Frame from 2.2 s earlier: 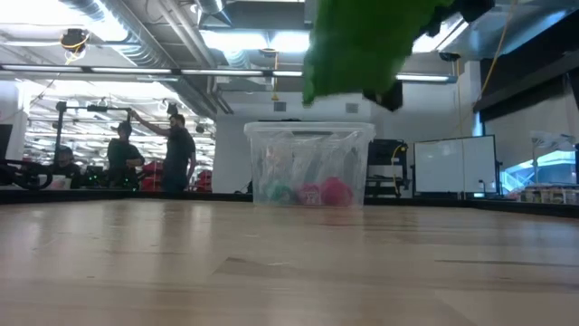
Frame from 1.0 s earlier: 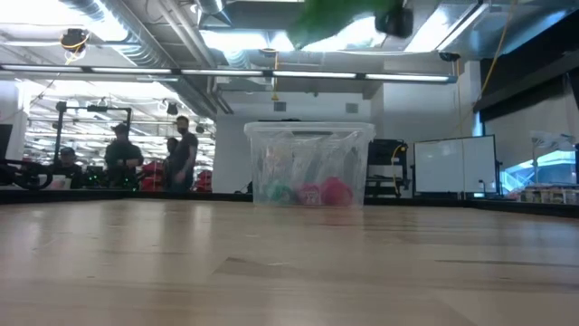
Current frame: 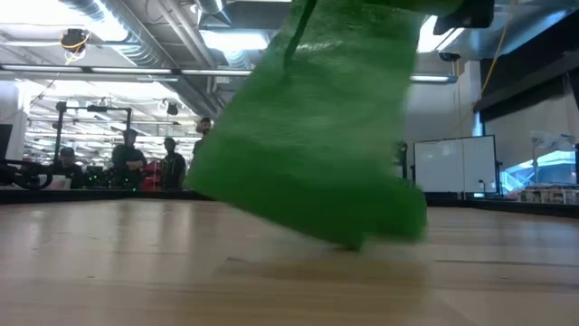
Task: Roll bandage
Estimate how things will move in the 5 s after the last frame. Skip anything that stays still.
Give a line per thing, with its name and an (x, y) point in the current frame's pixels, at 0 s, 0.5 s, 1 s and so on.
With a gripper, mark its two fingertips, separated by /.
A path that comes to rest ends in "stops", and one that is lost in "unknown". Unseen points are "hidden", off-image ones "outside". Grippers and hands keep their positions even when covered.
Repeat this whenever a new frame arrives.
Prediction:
green bandage: (321, 127) (335, 72) (337, 48) (341, 46) (344, 40) (366, 31) (417, 10) (414, 5) hidden hidden hidden
robot's right gripper: outside/(439, 24) outside outside outside outside outside outside outside outside outside outside

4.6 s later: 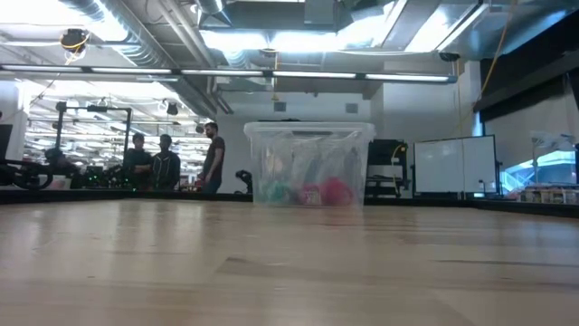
green bandage: hidden hidden hidden hidden hidden (370, 7) (367, 9) (352, 5) (309, 15) (282, 39) (282, 95)
robot's left gripper: outside outside outside outside outside outside outside outside outside (234, 11)/(233, 12) outside
robot's right gripper: outside outside outside outside outside (325, 3)/(325, 4) outside/(325, 27) outside outside outside/(373, 7) (378, 22)/(386, 51)

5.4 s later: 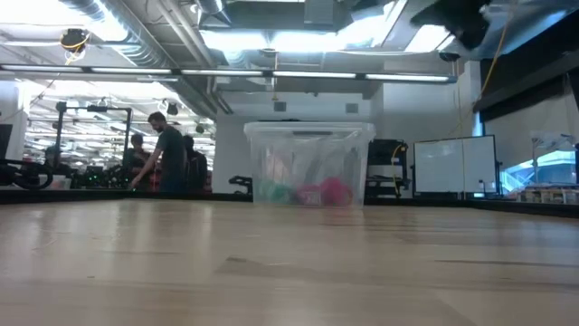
green bandage: hidden hidden hidden hidden (398, 2) (416, 2) hidden hidden hidden hidden hidden
robot's right gripper: outside/(412, 15) outside outside outside outside outside outside outside outside outside outside

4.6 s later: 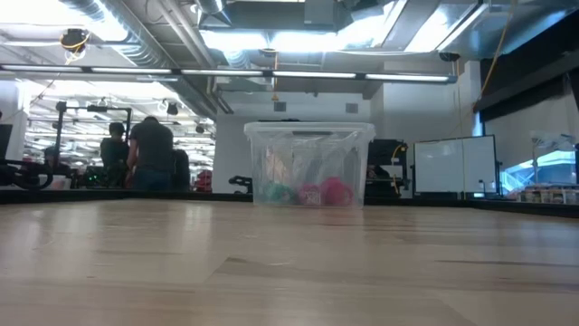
robot's right gripper: outside outside outside outside outside outside outside/(418, 17) outside outside outside outside

